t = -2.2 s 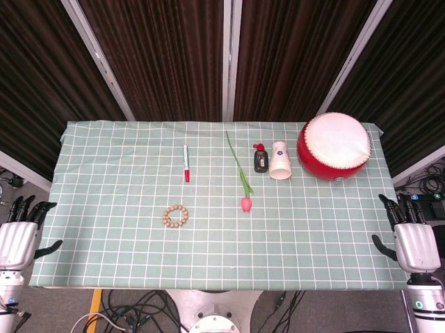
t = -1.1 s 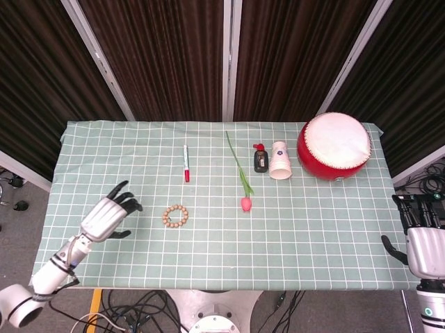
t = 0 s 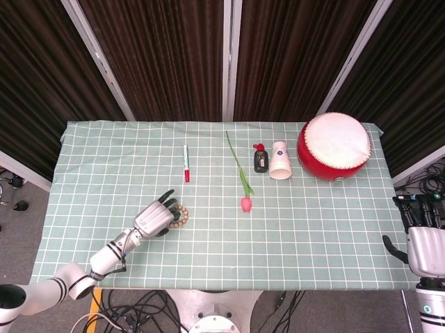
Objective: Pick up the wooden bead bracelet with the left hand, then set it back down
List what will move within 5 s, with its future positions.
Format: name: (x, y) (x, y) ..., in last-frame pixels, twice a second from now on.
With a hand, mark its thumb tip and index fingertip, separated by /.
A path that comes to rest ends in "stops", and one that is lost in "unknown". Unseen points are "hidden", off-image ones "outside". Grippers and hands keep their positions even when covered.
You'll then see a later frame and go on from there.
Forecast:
wooden bead bracelet: (175, 216) (175, 217) (172, 217) (172, 215) (174, 210) (171, 204) (167, 201) (163, 202) (161, 203) (163, 205) (167, 209)
left hand: (168, 230)/(178, 217) (170, 228)/(177, 218) (170, 226)/(172, 220) (171, 216)/(170, 214) (170, 204)/(175, 206) (165, 195)/(172, 202) (156, 189)/(168, 197) (160, 196)/(166, 201) (157, 197)/(161, 209) (159, 197)/(160, 216) (164, 200)/(163, 221)
right hand: (384, 237)/(394, 198) (386, 237)/(396, 199) (387, 237)/(397, 199) (387, 236)/(398, 198) (388, 234)/(399, 198) (388, 235)/(399, 199) (388, 235)/(399, 199) (388, 235)/(400, 200) (390, 236)/(401, 201) (390, 237)/(403, 203) (391, 238)/(404, 204)

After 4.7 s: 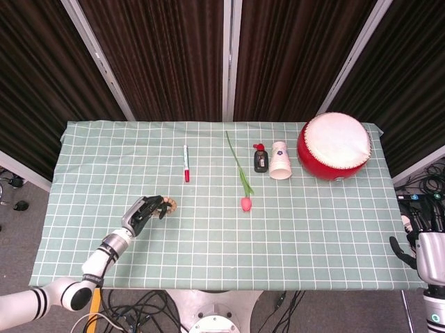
wooden bead bracelet: (165, 206) (167, 210) (166, 210) (170, 210) (172, 211) (173, 208) stops
left hand: (161, 198)/(161, 218) (165, 201)/(163, 222) (164, 202)/(161, 221) (164, 201)/(165, 222) (166, 202)/(168, 223) (166, 201)/(171, 221) (167, 202)/(173, 221) (167, 201)/(174, 219) (168, 203)/(175, 220) stops

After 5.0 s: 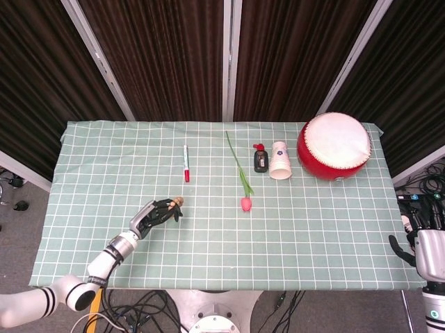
wooden bead bracelet: (175, 207) (175, 207) (175, 206) (173, 206) (171, 207) (170, 208) (170, 208) (170, 209) (169, 206) (168, 201) (171, 222)
left hand: (170, 204)/(177, 221) (170, 204)/(176, 221) (169, 204)/(174, 222) (166, 204)/(170, 222) (164, 204)/(166, 223) (162, 205)/(164, 223) (165, 204)/(167, 224) (168, 205)/(174, 226) (167, 203)/(177, 221) (165, 197)/(179, 213) (159, 207)/(161, 201)
right hand: (390, 237)/(402, 203) (390, 237)/(402, 203) (391, 237)/(403, 203) (391, 237)/(403, 203) (391, 237)/(403, 203) (391, 237)/(402, 204) (391, 237)/(402, 204) (391, 236)/(403, 203) (391, 235)/(403, 203) (394, 236)/(406, 205) (396, 239)/(408, 210)

